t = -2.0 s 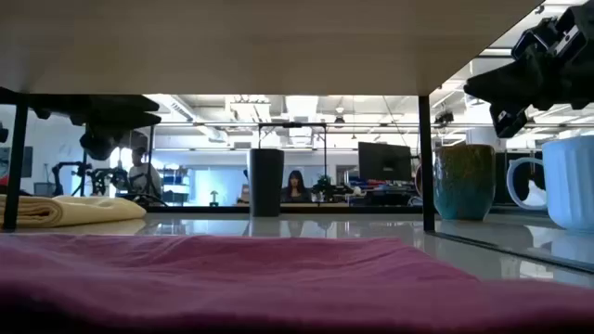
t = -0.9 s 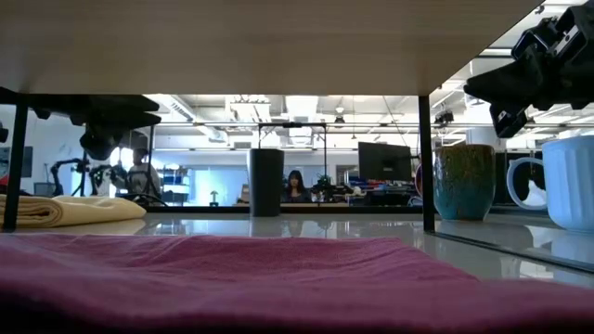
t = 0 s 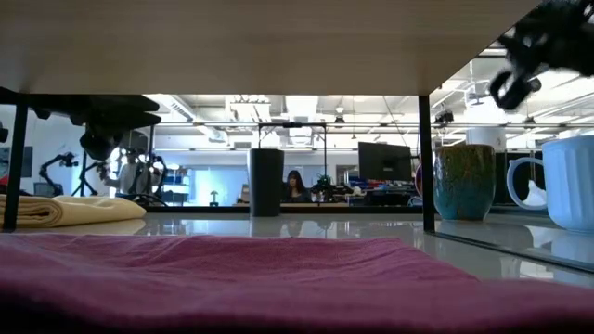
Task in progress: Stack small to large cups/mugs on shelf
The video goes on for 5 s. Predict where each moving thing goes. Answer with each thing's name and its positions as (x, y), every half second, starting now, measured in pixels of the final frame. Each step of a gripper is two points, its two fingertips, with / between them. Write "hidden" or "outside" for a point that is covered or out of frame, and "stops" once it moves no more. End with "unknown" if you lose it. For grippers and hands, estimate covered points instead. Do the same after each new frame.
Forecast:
right gripper: (497, 39)/(502, 35) outside outside outside (478, 109)/(496, 112) (476, 121)/(493, 125) (473, 142)/(489, 146) (476, 154)/(494, 157) (476, 155)/(498, 160) (480, 161)/(497, 166) (479, 163)/(490, 167)

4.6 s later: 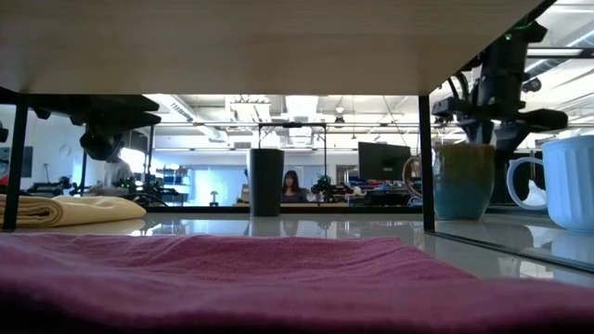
green-brown glazed mug: (459, 180) (459, 180) (460, 179) (460, 178) (459, 180) (459, 180) (459, 180) (444, 177) (426, 173) (408, 170) hidden
right gripper: (481, 162)/(497, 167) (478, 163)/(489, 167) (476, 164)/(481, 166) (468, 159)/(473, 161) (442, 147)/(448, 148) (470, 145)/(490, 146) (479, 154)/(503, 156) (465, 156)/(484, 158) (447, 155)/(459, 157) (430, 155)/(435, 157) outside

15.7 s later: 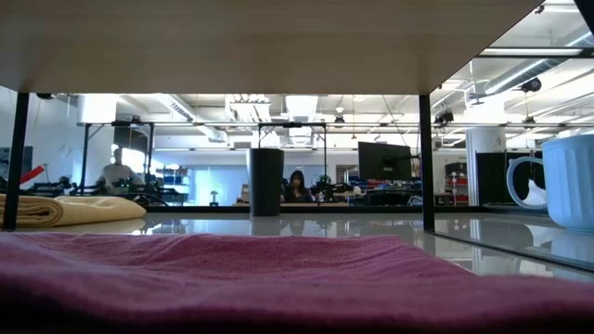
right gripper: outside outside outside outside outside (285, 98)/(303, 108) outside outside outside (310, 101)/(321, 115) outside

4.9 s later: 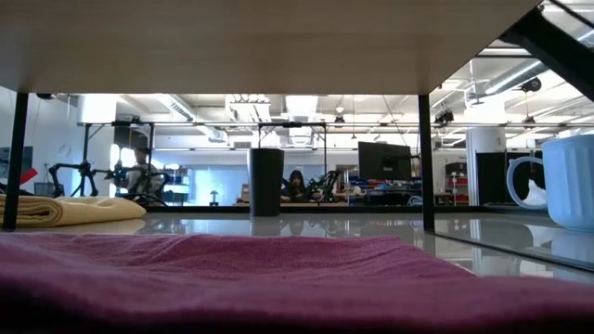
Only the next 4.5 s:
right gripper: outside outside (295, 94)/(306, 106) (286, 119)/(299, 129) (278, 144)/(292, 153) (271, 151)/(286, 159) (270, 156)/(283, 164) (278, 160)/(283, 164) outside outside

